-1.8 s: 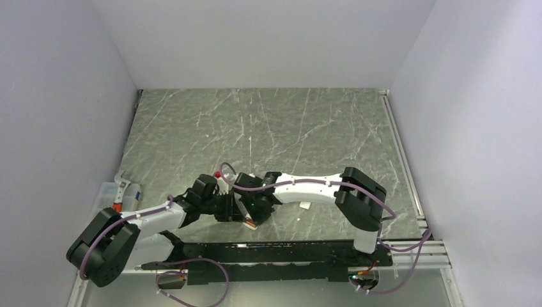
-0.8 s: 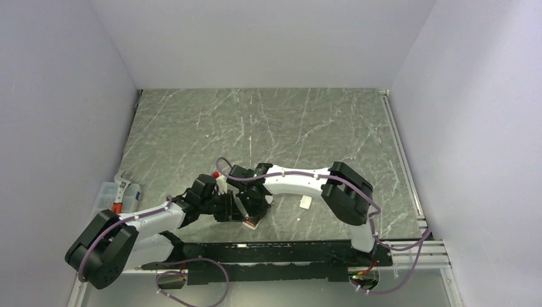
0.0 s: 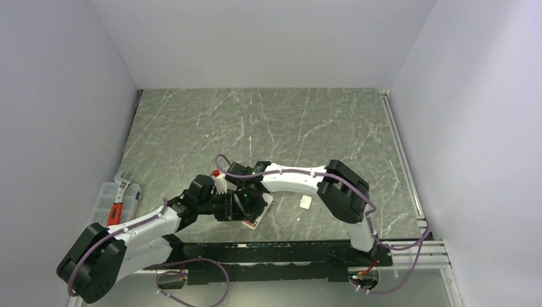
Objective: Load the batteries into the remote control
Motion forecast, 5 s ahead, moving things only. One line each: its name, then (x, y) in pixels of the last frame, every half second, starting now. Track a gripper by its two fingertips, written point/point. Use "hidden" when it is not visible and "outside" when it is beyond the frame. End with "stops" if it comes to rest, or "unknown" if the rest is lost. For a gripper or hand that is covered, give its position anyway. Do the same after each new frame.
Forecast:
robot's left gripper: (244, 218)/(246, 218) (242, 214)/(245, 214) (238, 214)/(242, 214) (237, 207)/(244, 207) (238, 202)/(246, 202) (242, 200)/(251, 200) (246, 198)/(254, 198) (252, 204)/(258, 205) (249, 212)/(256, 212) (249, 217)/(255, 217) (245, 217)/(252, 217)
robot's right gripper: (250, 220)/(252, 219) (246, 211)/(248, 210) (247, 204)/(252, 202) (261, 207)/(269, 203) (271, 215)/(278, 213) (274, 220)/(278, 219) (274, 215)/(276, 215) (271, 208)/(272, 208) (267, 202)/(268, 202) (259, 200)/(259, 200) (252, 200)/(253, 199)

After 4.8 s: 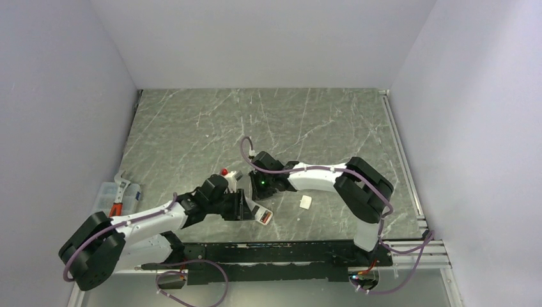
robot's left gripper: (248, 217)/(254, 217) (239, 218)/(247, 218) (237, 217)/(246, 217) (237, 215)/(247, 216) (239, 217)/(249, 219) (239, 217)/(250, 219) (240, 217)/(251, 219) (240, 217)/(250, 219) (241, 215)/(251, 217) (248, 211)/(258, 212) (258, 208)/(267, 207)
robot's right gripper: (253, 199)/(254, 199) (256, 197)/(263, 195) (275, 190)/(291, 182) (291, 192)/(306, 177) (298, 203)/(308, 184) (304, 208)/(313, 190) (304, 213)/(312, 197) (305, 211)/(311, 198) (303, 208)/(308, 197) (291, 206)/(295, 195) (281, 217)/(283, 204)

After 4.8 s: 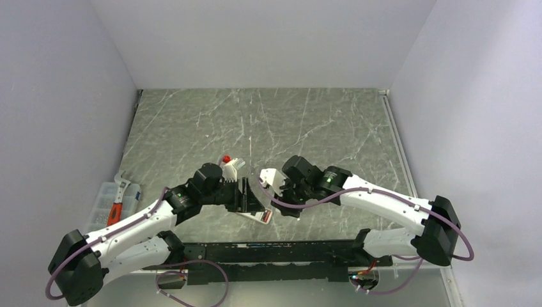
robot's left gripper: (255, 208)/(264, 208) (262, 207)/(269, 206) (269, 206)/(271, 206) (271, 205)/(271, 205) (272, 204)/(272, 204) (274, 202)/(274, 202) stops
robot's right gripper: (283, 213)/(285, 201) (275, 218)/(277, 204) (271, 216)/(273, 202) (273, 214)/(275, 200) (278, 219)/(281, 196) (278, 217)/(282, 194) (278, 212)/(282, 190) (277, 215)/(280, 193) (278, 213)/(281, 192) (279, 210)/(281, 193) (280, 207)/(283, 192)

